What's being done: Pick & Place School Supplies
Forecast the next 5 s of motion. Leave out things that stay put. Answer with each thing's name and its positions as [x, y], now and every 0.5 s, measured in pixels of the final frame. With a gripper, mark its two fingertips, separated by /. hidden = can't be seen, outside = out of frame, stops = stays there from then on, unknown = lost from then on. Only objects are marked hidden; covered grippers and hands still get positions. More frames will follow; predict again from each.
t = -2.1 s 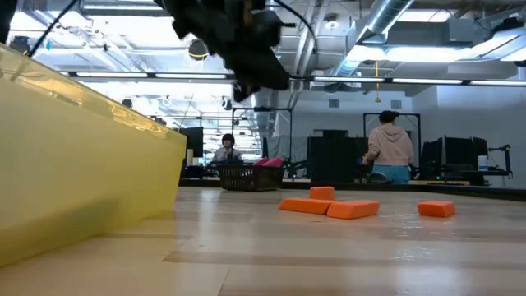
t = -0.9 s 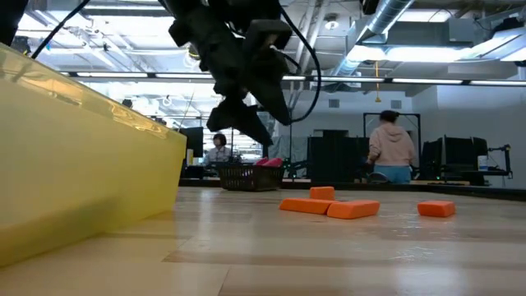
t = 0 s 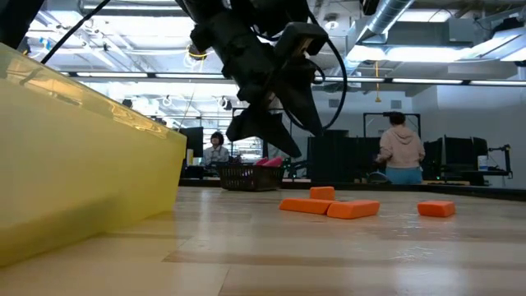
orange eraser: [322, 194] [322, 194] [322, 194] [322, 194] [327, 194] [322, 193] [333, 117] [316, 35] hidden hidden hidden
robot's left gripper: [299, 155]/[318, 135] [297, 177]/[323, 155] [294, 194]/[320, 175] [302, 193]/[326, 175] [317, 207]/[343, 189] [302, 226]/[310, 223] [330, 175]/[332, 173] [306, 28]/[307, 25] outside outside outside

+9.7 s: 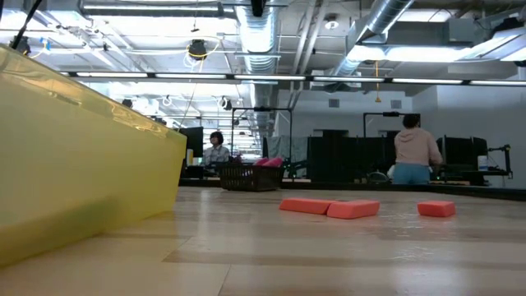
robot's left gripper: outside [280, 24]/[284, 12] [279, 39]/[283, 28] [280, 42]/[284, 31] [280, 42]/[284, 31] [280, 42]/[284, 31] [280, 51]/[285, 38] [262, 79]/[259, 71] [250, 126]/[238, 119] [279, 134]/[264, 131] [285, 159]/[268, 158]
robot's right gripper: outside outside/[361, 0] [496, 67]/[496, 69] outside outside [503, 33]/[521, 75] [386, 62]/[392, 77] [341, 46]/[344, 68] [323, 10]/[324, 32] outside outside

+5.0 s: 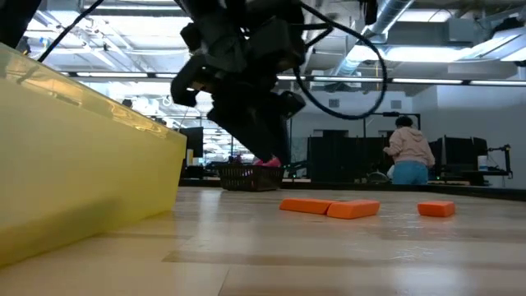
orange eraser: [308, 206] [308, 206] [313, 202] [318, 198] [321, 198] [333, 160] [333, 72] [314, 28] hidden hidden hidden
robot's left gripper: [285, 159]/[268, 158] [307, 187]/[289, 187] [306, 198]/[290, 200] [306, 198]/[290, 199] [310, 205]/[303, 205] [328, 171]/[327, 171] [330, 89]/[331, 87] outside outside outside outside

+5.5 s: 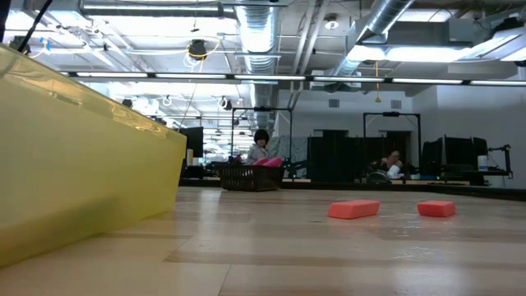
robot's left gripper: outside outside outside outside outside outside outside outside [284, 36]/[283, 27] [271, 76]/[275, 54] [296, 144]/[310, 111]
robot's right gripper: outside outside outside outside [469, 15]/[469, 18] outside outside outside [471, 72]/[482, 101] [380, 6]/[383, 36] outside/[358, 9]

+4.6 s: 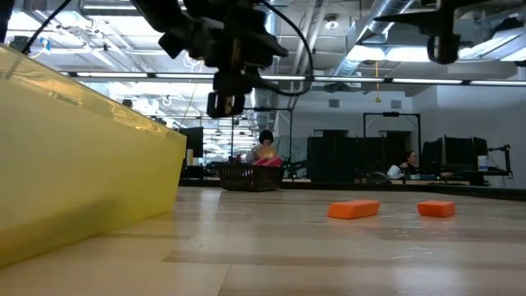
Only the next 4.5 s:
orange eraser: [353, 209] [353, 209] [353, 209] [353, 209] [353, 209] [353, 209] [353, 209] [353, 209] [351, 208] [345, 203]
robot's left gripper: [275, 84]/[281, 55] [306, 148]/[320, 116] [354, 171]/[369, 144] [353, 180]/[368, 157] [351, 194]/[366, 170] [344, 200]/[360, 178] [340, 212]/[356, 190] [338, 229]/[356, 207] [325, 236]/[341, 219] [318, 235]/[332, 221]
robot's right gripper: outside/[374, 27] outside/[356, 4] outside/[351, 1] outside/[351, 1] outside/[348, 6] outside/[345, 8] outside/[344, 5] stops

